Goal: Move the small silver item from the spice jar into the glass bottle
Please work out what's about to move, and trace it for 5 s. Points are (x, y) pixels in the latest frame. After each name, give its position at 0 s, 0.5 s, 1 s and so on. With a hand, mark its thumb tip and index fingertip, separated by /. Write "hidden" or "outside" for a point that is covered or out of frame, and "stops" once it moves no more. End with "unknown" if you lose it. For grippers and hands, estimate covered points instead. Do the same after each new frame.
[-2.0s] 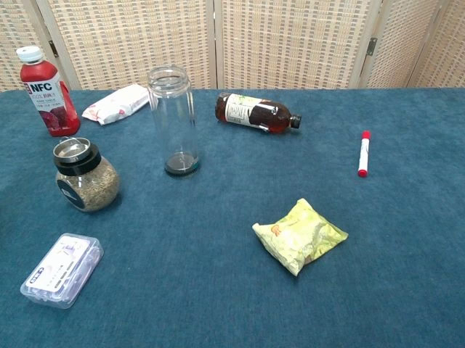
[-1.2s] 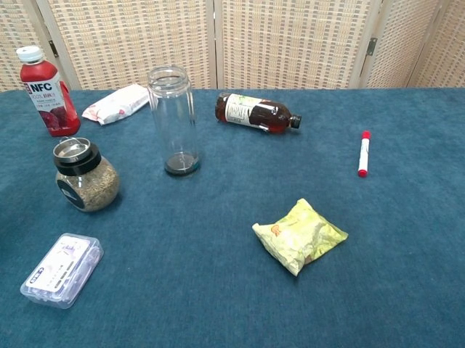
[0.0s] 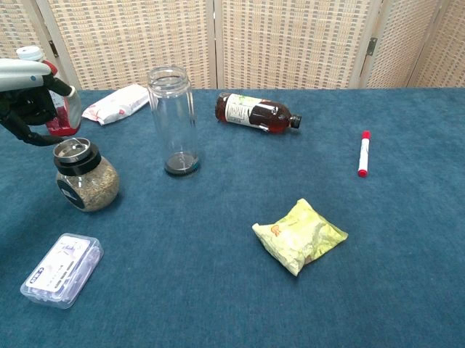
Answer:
small silver tea strainer: (72, 149) (72, 149) (72, 149) (72, 149) (71, 140) (69, 118) (85, 79) (135, 54) (165, 63) (164, 69) (164, 72)
five-fingered robot hand: (62, 140)/(75, 126) (64, 146)/(72, 135) (66, 147)/(70, 136) (68, 145)/(68, 138) (69, 134)/(68, 129) (67, 109)/(64, 104) (83, 66)/(80, 61) (134, 41)/(132, 36) (165, 50)/(163, 46) (163, 58)/(161, 54) (162, 57)/(162, 56)

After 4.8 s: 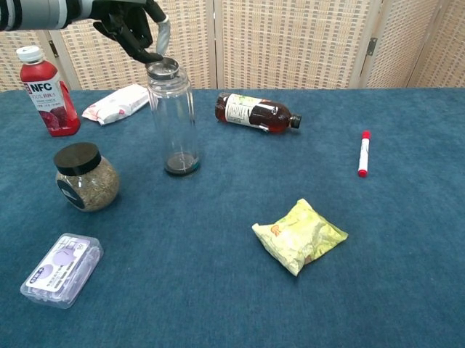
small silver tea strainer: (163, 68) (166, 77) (168, 82) stops
five-fingered robot hand: (162, 57)/(160, 54) (162, 56)/(166, 60) (161, 53)/(170, 61) (155, 54)/(168, 60) (146, 63)/(163, 67) (145, 74)/(165, 74) (149, 82)/(169, 80) (152, 90)/(173, 83) (149, 87)/(170, 82) (148, 73)/(168, 72) (150, 70)/(169, 72)

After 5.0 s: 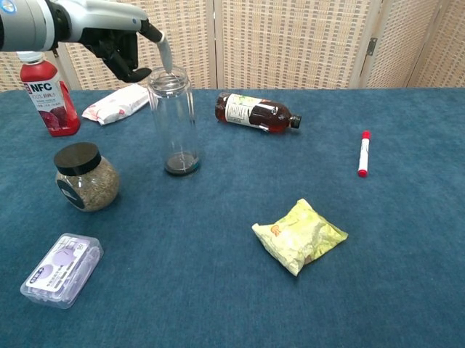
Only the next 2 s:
five-fingered robot hand: (150, 70)/(169, 72) (150, 80)/(166, 78) (150, 77)/(168, 77) (138, 71)/(157, 68) (88, 60)/(110, 40)

